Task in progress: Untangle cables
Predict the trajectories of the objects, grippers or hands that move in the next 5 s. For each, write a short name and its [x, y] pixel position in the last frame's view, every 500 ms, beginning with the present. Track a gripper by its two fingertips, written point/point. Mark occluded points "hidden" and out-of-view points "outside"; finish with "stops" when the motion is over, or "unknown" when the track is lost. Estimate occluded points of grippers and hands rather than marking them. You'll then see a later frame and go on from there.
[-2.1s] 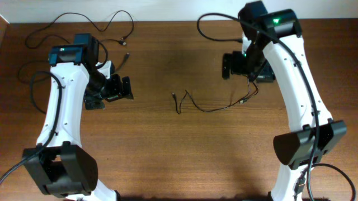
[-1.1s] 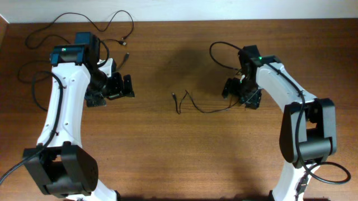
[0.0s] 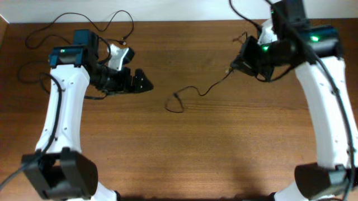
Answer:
thin black USB cable: [201, 88] [200, 85] [197, 83] [189, 90] [186, 91] [180, 94] [174, 92] [151, 90] [153, 88] [162, 85] [169, 84]
robot's left gripper: [134, 86]/[154, 86] [167, 73]/[183, 96] [166, 67]/[183, 87] [178, 66]/[187, 81] [182, 72]/[183, 75] [182, 69]/[187, 78] [179, 70]/[179, 70] [150, 73]/[150, 73] [163, 63]/[163, 63] [167, 52]/[167, 52] [167, 50]/[167, 50]
robot's right gripper: [231, 64]/[231, 65] [210, 52]/[210, 52] [206, 46]/[206, 46] [191, 55]/[191, 55] [192, 54]/[192, 54] [191, 59]/[191, 59] [185, 49]/[195, 68] [195, 50]/[210, 68] [200, 62]/[221, 63] [193, 68]/[212, 59] [174, 75]/[190, 64]

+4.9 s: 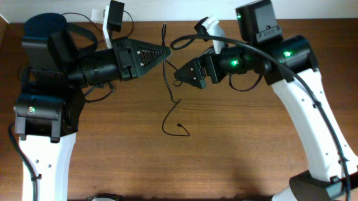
thin black USB cable: [170, 84] [167, 83] [164, 82] [162, 81] [145, 87] [129, 93] [124, 88] [123, 95] [122, 101] [108, 108] [74, 114]
robot's left gripper: [167, 51]/[167, 51] [168, 50]/[168, 50] [165, 49]/[165, 49] [142, 44]/[142, 44] [133, 41]/[133, 41] [117, 51]/[117, 51] [121, 52]/[121, 52] [126, 54]/[126, 54] [131, 62]/[131, 62] [80, 76]/[80, 76] [46, 86]/[46, 86]
robot's right gripper: [176, 75]/[193, 63] [165, 71]/[179, 60] [165, 69]/[165, 69] [184, 74]/[184, 74] [179, 73]/[198, 71] [181, 77]/[207, 74] [183, 80]/[211, 76] [186, 78]/[215, 75] stops

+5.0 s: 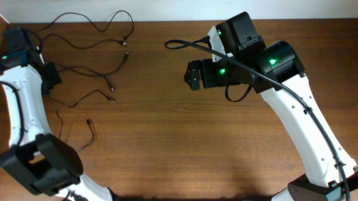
thin black USB cable: [74, 114] [57, 120] [47, 114] [46, 113] [44, 114] [41, 119] [40, 120] [39, 121] [38, 122] [38, 123] [42, 125]
robot's left gripper: [46, 86]/[46, 86] [13, 102]/[19, 99] outside/[21, 93] [17, 67]/[32, 58] [64, 71]/[81, 72] [70, 86]/[73, 87] [64, 91]/[85, 95] [71, 86]/[80, 88] [56, 74]/[76, 79] [57, 90]/[64, 91] [67, 96]/[67, 96]

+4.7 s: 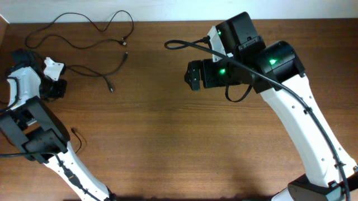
thin black USB cable: [38, 123] [44, 127] [51, 131] [58, 134] [66, 134] [60, 131] [55, 123] [51, 122] [51, 125] [50, 127] [49, 128]
robot's left gripper: [63, 93]/[63, 93] [65, 86]/[65, 86] [69, 97]/[69, 97] [56, 120]/[73, 112] [40, 136]/[61, 116] [36, 149]/[48, 129] [43, 125]/[43, 125] [27, 115]/[29, 110] [25, 126]/[35, 104] [8, 157]/[20, 128] [41, 177]/[46, 150]

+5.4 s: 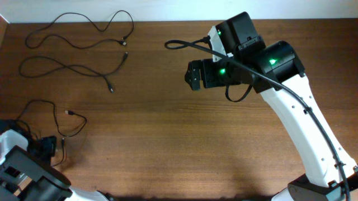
thin black USB cable: [49, 128] [49, 128] [50, 124] [54, 118] [57, 115] [57, 115] [57, 115] [57, 116] [48, 122] [44, 126] [44, 125]
robot's left gripper: [53, 176]/[55, 152] [52, 168]/[53, 159] [57, 163]/[57, 163] [66, 144]/[66, 141] [63, 152]/[62, 126] [12, 133]/[19, 110] [26, 115]/[34, 104] [30, 116]/[36, 110] [23, 129]/[23, 129] [3, 137]/[3, 135] [13, 160]/[19, 132]

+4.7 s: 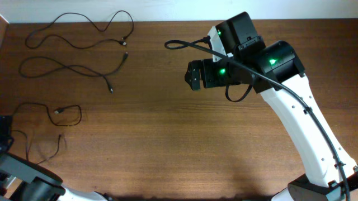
thin black USB cable: [44, 127] [45, 124] [46, 120] [47, 117] stops
robot's left gripper: [3, 153]/[6, 125] [26, 167]/[33, 139] [49, 170]/[52, 155] [59, 146]/[58, 137] [49, 145]/[47, 119] [32, 118]/[34, 92] [109, 84]/[134, 77] [112, 83]/[139, 79] stops
robot's right gripper: [186, 78]/[215, 75] [186, 78]/[215, 75] [186, 78]/[215, 75] [186, 78]/[215, 75] [186, 78]/[215, 75] [186, 78]/[215, 75] [186, 78]/[215, 75] [190, 85]/[219, 82] [274, 103]/[314, 108] [287, 148]/[326, 155] [280, 152]/[318, 158]

